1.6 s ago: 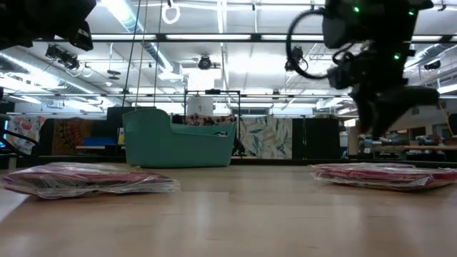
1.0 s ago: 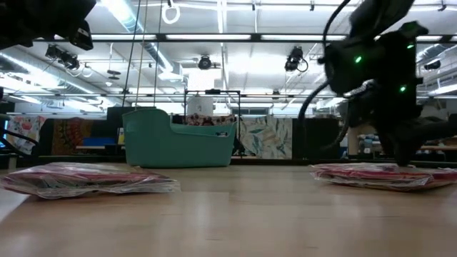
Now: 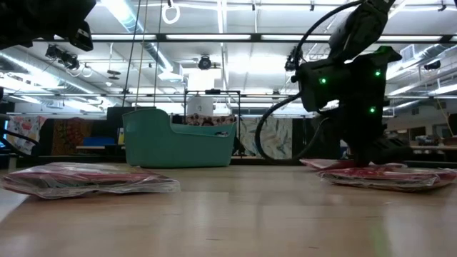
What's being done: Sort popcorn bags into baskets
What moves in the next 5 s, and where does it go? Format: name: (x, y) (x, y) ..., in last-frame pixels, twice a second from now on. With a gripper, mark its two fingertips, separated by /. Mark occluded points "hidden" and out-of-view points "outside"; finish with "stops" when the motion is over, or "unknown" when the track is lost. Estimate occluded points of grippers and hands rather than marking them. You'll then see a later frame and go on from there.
red popcorn bag: (352, 166) (280, 119) (221, 89) (184, 89) (182, 124) (184, 133) stops
red popcorn bag: (388, 178) (388, 178) (388, 178) (388, 178) (388, 178) (388, 178) (388, 178) (388, 178) (388, 178) (380, 177) (362, 175)
robot's right gripper: (360, 173)/(359, 173) (293, 120)/(293, 119) (236, 78)/(236, 78) (197, 88)/(197, 88) (191, 122)/(190, 119) (196, 97)/(195, 91) (225, 89)/(221, 88) (316, 101)/(302, 106) (438, 161)/(404, 156) (456, 190)/(420, 177) (415, 190)/(412, 188)

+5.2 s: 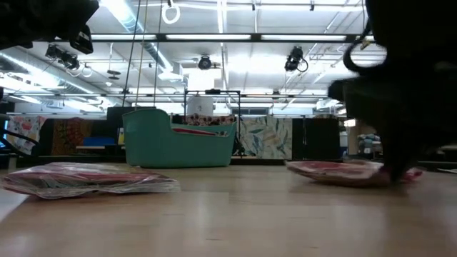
red popcorn bag: (354, 173) (270, 132) (222, 96) (195, 100) (189, 110) (186, 123) (188, 127) stops
robot's right gripper: (393, 181)/(391, 180) (296, 126)/(296, 126) (241, 91)/(241, 91) (198, 93)/(198, 93) (198, 108)/(198, 108) (190, 117)/(190, 112) (192, 94)/(192, 88) (241, 80)/(238, 80) (320, 87)/(307, 93) outside/(454, 115) outside

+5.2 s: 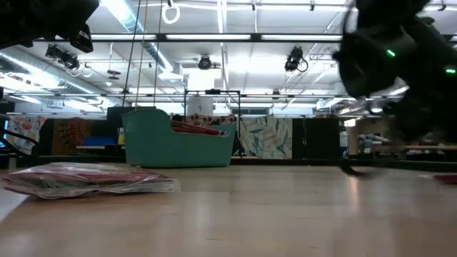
red popcorn bag: (453, 178) (281, 168) (270, 167) (271, 167) (272, 167) (273, 166) (270, 162) (257, 153) (236, 140) (228, 146) (225, 156)
robot's left gripper: (97, 2)/outside (97, 2)/outside outside (97, 1)/outside (97, 0)/outside (97, 0)/outside (97, 1)/outside (97, 1)/outside (97, 1)/outside (97, 1)/outside (101, 12)/(95, 6)
robot's right gripper: outside (299, 118)/(299, 115) (245, 130)/(252, 129) (240, 163)/(246, 158) (240, 161)/(246, 156) (251, 174)/(256, 168) (261, 172)/(262, 172) (248, 136)/(248, 136) (228, 84)/(228, 84) (208, 74)/(209, 73) (247, 131)/(244, 126)

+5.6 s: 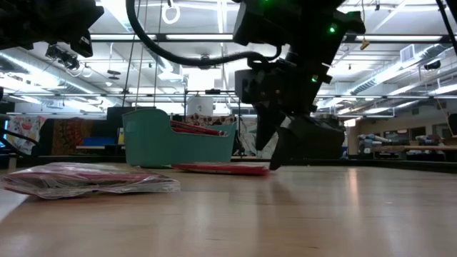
red popcorn bag: (221, 168) (222, 168) (224, 167) (226, 166) (219, 148) (213, 131) (213, 131) (213, 130) (213, 124) (214, 113) (214, 103)
robot's left gripper: (102, 10)/(96, 4) (102, 10)/(96, 4) (102, 10)/(96, 4) (103, 18)/(98, 12) (114, 44)/(109, 39) (135, 51)/(130, 46) (153, 69)/(145, 60) (183, 86)/(177, 79) (205, 114)/(204, 123) (207, 129)/(208, 134) (212, 120)/(213, 121)
robot's right gripper: (273, 169)/(259, 150) (272, 177)/(257, 159) (262, 179)/(251, 168) (252, 165)/(252, 165) (234, 119)/(234, 119) (233, 105)/(233, 105) (232, 105)/(232, 105) (231, 105)/(231, 105) (228, 102)/(228, 102) (226, 99)/(226, 100) (248, 69)/(249, 72)

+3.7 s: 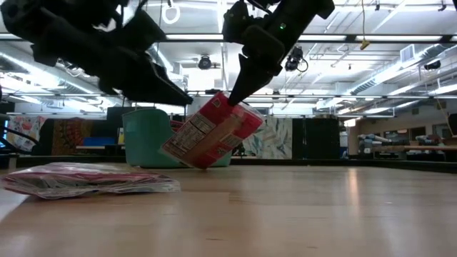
red popcorn bag: (213, 130) (213, 119) (214, 109) (214, 99) (204, 79) (183, 95) (180, 116) (185, 122) stops
red popcorn bag: (89, 181) (89, 181) (89, 181) (89, 181) (89, 181) (89, 181) (89, 181) (89, 181) (89, 181) (89, 181) (125, 178)
robot's left gripper: (193, 101)/(189, 101) (209, 124)/(209, 135) (208, 131)/(208, 132) (212, 99)/(213, 99) (210, 64)/(211, 63) (183, 93)/(184, 93) (184, 110)/(187, 111) (205, 100)/(208, 94) (204, 95)/(199, 91) (121, 114)/(91, 102) (110, 165)/(75, 163)
robot's right gripper: (229, 104)/(229, 104) (227, 101)/(227, 101) (227, 98)/(228, 99) (264, 60)/(265, 62) (283, 75)/(284, 75) (277, 86)/(279, 86) (272, 85)/(274, 85) (273, 85)/(274, 85) (277, 87)/(278, 87) (277, 85)/(277, 86) (272, 82)/(272, 83)

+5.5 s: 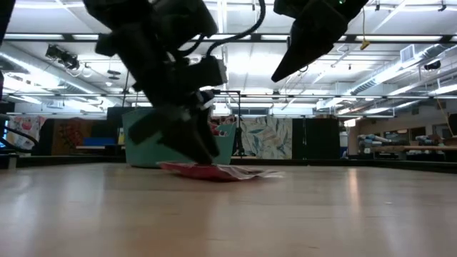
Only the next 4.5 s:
red popcorn bag: (216, 171) (221, 171) (222, 168) (223, 166) (211, 153) (197, 136) (183, 120) (184, 120) (185, 122) (185, 124)
robot's left gripper: (218, 156)/(212, 166) (209, 133)/(197, 142) (214, 159)/(197, 179) (204, 178)/(203, 179) (215, 106)/(214, 106) (201, 70)/(201, 69) (186, 113)/(187, 113) (191, 112)/(197, 112) (182, 112)/(185, 115) (183, 123)/(185, 124)
robot's right gripper: (273, 79)/(273, 80) (274, 76)/(274, 77) (273, 74)/(272, 75) (272, 71)/(272, 73) (288, 78)/(288, 78) (299, 70)/(299, 70) (296, 68)/(296, 68) (294, 66)/(294, 66) (291, 62)/(291, 63) (288, 59)/(288, 60)

